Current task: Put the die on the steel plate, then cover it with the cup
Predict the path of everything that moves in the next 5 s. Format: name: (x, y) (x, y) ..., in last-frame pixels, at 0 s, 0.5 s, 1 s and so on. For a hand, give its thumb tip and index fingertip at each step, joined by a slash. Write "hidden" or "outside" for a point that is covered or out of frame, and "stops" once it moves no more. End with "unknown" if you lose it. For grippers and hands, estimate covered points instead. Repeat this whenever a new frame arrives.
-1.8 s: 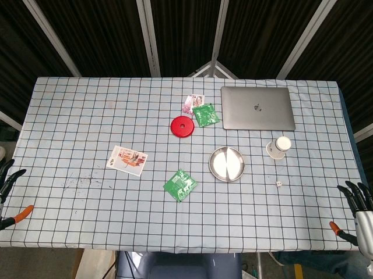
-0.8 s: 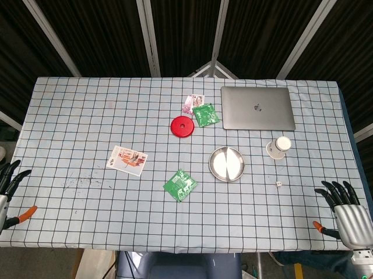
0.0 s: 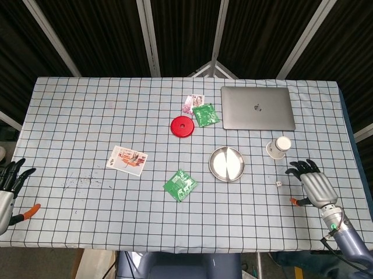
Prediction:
small white die: (279, 184) (279, 184) (279, 184) (279, 184) (279, 184) (279, 184) (280, 184) (281, 180) (270, 172) (238, 168) (228, 164)
left hand: (40, 205)/(36, 169) (41, 204)/(38, 169) (43, 204)/(40, 169) (45, 204)/(43, 170) (46, 204)/(45, 170) (47, 204)/(47, 171) (48, 205)/(48, 171) (47, 205)/(47, 171) (45, 205)/(44, 171) stops
right hand: (290, 199)/(286, 173) (284, 197)/(279, 174) (282, 193)/(278, 177) (280, 191)/(277, 179) (279, 189)/(277, 179) (279, 188)/(278, 181) (280, 187)/(279, 181) (282, 183)/(281, 177) (270, 175)/(270, 168) (238, 172)/(237, 165) (228, 168)/(227, 162)

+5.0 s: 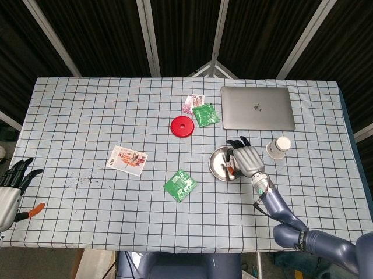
left hand: (44, 204)/(43, 170) (43, 203)/(41, 170) (42, 204)/(40, 171) (43, 206)/(42, 172) (44, 206)/(43, 173) (45, 205)/(44, 173) (46, 205)/(46, 173) (47, 205)/(47, 173) (47, 205)/(47, 173) (47, 205)/(48, 175) (48, 205)/(49, 176)
right hand: (228, 168)/(227, 162) (226, 167)/(226, 161) (225, 169)/(221, 139) (256, 157)/(254, 120) (269, 159)/(267, 126) (275, 158)/(273, 129) (281, 156)/(280, 130) (281, 156)/(281, 134) (279, 155)/(279, 135) (280, 155)/(280, 137) (281, 153)/(282, 136)

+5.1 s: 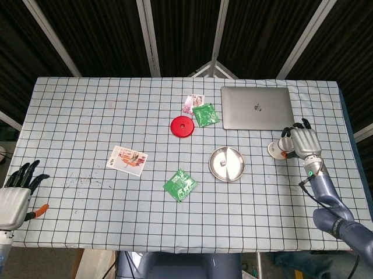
white paper cup: (280, 148) (274, 150) (245, 154) (227, 157) (225, 159) (223, 158) (223, 151) (230, 153) (233, 160) (218, 171) (213, 170)
round steel plate: (227, 164) (227, 164) (227, 164) (227, 164) (227, 164) (227, 163) (226, 159) (231, 159) (233, 162) (226, 171) (222, 171)
right hand: (282, 153)/(283, 136) (276, 155)/(275, 138) (248, 159)/(245, 142) (231, 163)/(227, 146) (228, 165)/(225, 148) (226, 164)/(223, 148) (225, 157)/(223, 141) (232, 159)/(230, 144) (235, 167)/(232, 152) (220, 178)/(217, 161) (213, 177)/(210, 161)

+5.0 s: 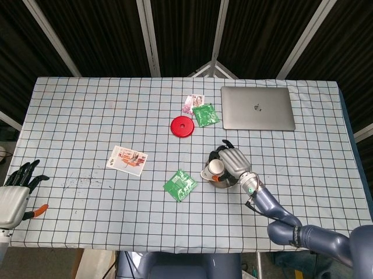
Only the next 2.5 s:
white paper cup: (213, 170) (216, 159) (223, 159) (249, 148) (267, 148) (279, 149)
right hand: (213, 177)/(210, 161) (215, 166)/(214, 150) (223, 166)/(221, 150) (247, 155)/(248, 139) (264, 157)/(263, 138) (274, 159)/(273, 137)

